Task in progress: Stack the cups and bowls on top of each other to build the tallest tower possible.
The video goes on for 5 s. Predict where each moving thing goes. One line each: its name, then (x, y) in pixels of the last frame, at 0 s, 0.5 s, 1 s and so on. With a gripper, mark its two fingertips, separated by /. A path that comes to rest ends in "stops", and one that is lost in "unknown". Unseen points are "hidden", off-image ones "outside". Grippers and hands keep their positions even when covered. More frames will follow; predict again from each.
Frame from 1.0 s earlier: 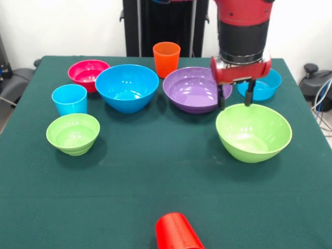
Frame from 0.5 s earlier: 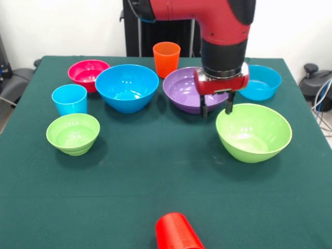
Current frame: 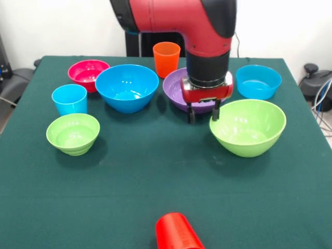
large green bowl: (248, 128) (246, 122) (251, 120) (258, 118) (284, 117) (273, 123) (230, 130) (190, 125) (164, 119) (185, 115) (221, 118)
robot gripper: (191, 123)/(215, 120) (192, 133)/(217, 130) (212, 131)/(237, 127) (226, 129)/(250, 125) (245, 125)/(255, 125) (234, 127)/(244, 126) (199, 122)/(208, 122) (167, 109)/(178, 109) (152, 96)/(164, 97) (183, 81)/(191, 86) (205, 64)/(213, 82)

